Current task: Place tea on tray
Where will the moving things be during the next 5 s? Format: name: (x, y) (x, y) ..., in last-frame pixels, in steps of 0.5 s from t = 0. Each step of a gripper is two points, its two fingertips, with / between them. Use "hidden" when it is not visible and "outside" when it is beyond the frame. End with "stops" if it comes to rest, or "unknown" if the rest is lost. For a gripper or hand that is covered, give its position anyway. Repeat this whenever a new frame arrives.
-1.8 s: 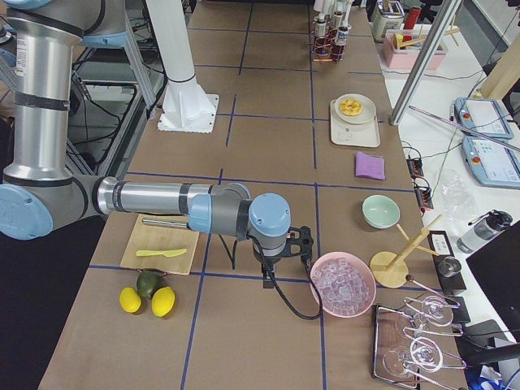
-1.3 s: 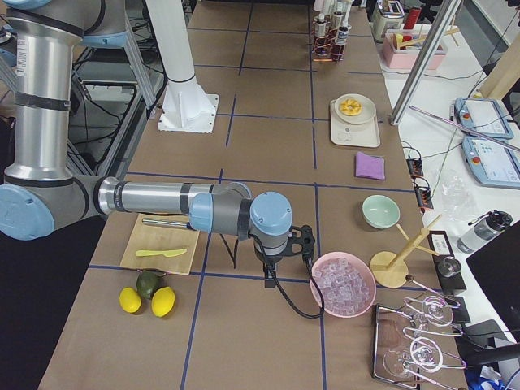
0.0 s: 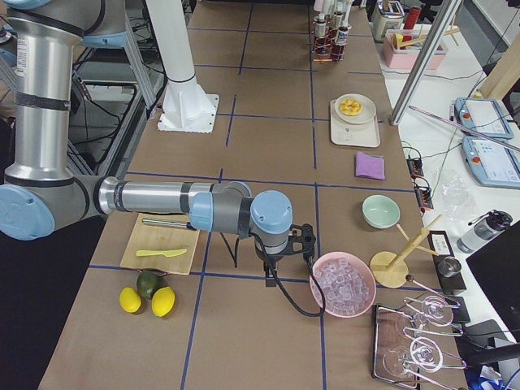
robot's left gripper: outside outside outside outside outside/(307, 3) (315, 2)/(315, 10) (322, 8)/(322, 16) (321, 13)/(320, 22) stops
robot's right gripper: (270, 249)/(271, 279) (271, 247)/(272, 278) (272, 246)/(273, 276) (277, 238)/(280, 268) (277, 236)/(280, 266) stops

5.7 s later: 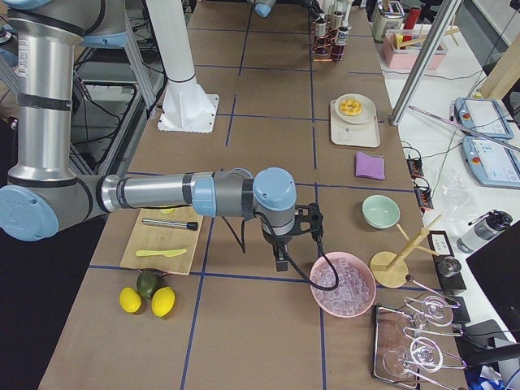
dark tea bottle with white cap: (320, 36) (320, 36) (321, 32) (321, 24) (320, 15) (316, 8) (309, 16) (301, 29) (291, 57) (287, 82) (288, 96)
robot's left gripper: (322, 16)/(322, 22) (322, 16)/(322, 22) (324, 14)/(324, 17) (326, 5)/(326, 8) outside outside outside (308, 7)/(308, 10) (295, 38)/(295, 42) (292, 64)/(292, 68) (294, 76)/(294, 80)

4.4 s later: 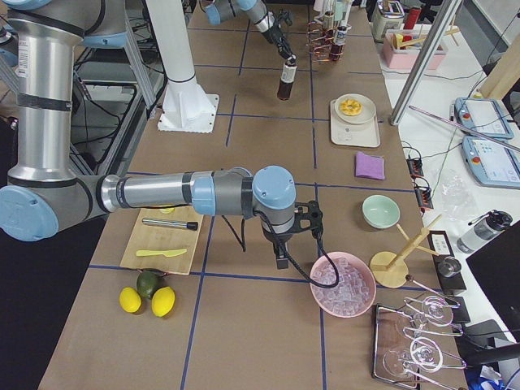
dark tea bottle with white cap: (287, 80) (288, 94) (287, 98) (286, 100) stops
robot's left gripper: (293, 61)/(293, 64) (294, 75)/(294, 79) (292, 78)/(293, 82) (291, 78)/(292, 84) (289, 69)/(289, 79) (289, 54)/(289, 63) (292, 37)/(291, 47) (291, 24)/(290, 35) (291, 11)/(287, 22) (296, 4)/(292, 14) outside/(295, 3)
robot's right gripper: (279, 232)/(283, 262) (279, 232)/(283, 262) (279, 232)/(283, 262) (279, 232)/(283, 262) (279, 232)/(283, 261) (284, 222)/(289, 252) (303, 190)/(310, 217) (313, 133)/(317, 154) (305, 90)/(305, 108) (296, 71)/(294, 86) (293, 67)/(291, 80)

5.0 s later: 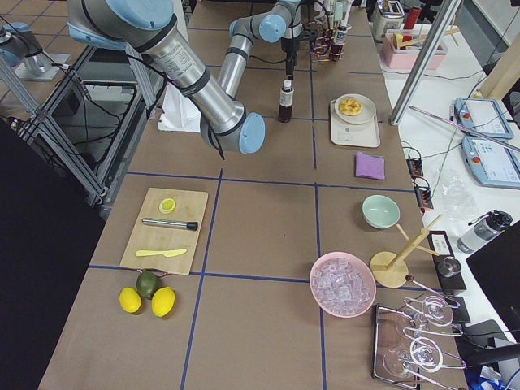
dark tea bottle with white cap: (286, 102) (286, 102) (286, 102) (286, 102) (286, 102) (302, 102) (318, 101) (334, 101) (352, 110) (356, 115) (356, 119)
robot's left gripper: outside/(295, 3) outside outside outside outside outside outside stops
robot's right gripper: (293, 67)/(291, 80) (290, 74)/(288, 86) (287, 79)/(286, 89) (288, 82)/(287, 90) (289, 83)/(288, 89) (292, 80)/(291, 84) (311, 77)/(311, 81) (337, 80)/(337, 85) (357, 88)/(358, 92) (362, 97)/(363, 102) (362, 100)/(362, 105)

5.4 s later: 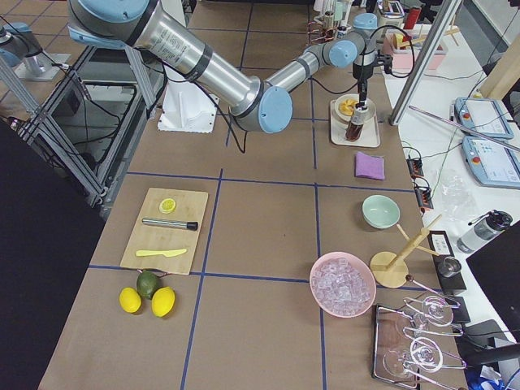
robot's right gripper: (361, 100)/(361, 106) (362, 89)/(364, 103) (348, 88)/(350, 104) (325, 120)/(331, 139) (312, 168)/(321, 191) (275, 223)/(282, 249) (269, 239)/(275, 267) (271, 249)/(274, 279) (276, 246)/(277, 276) stops

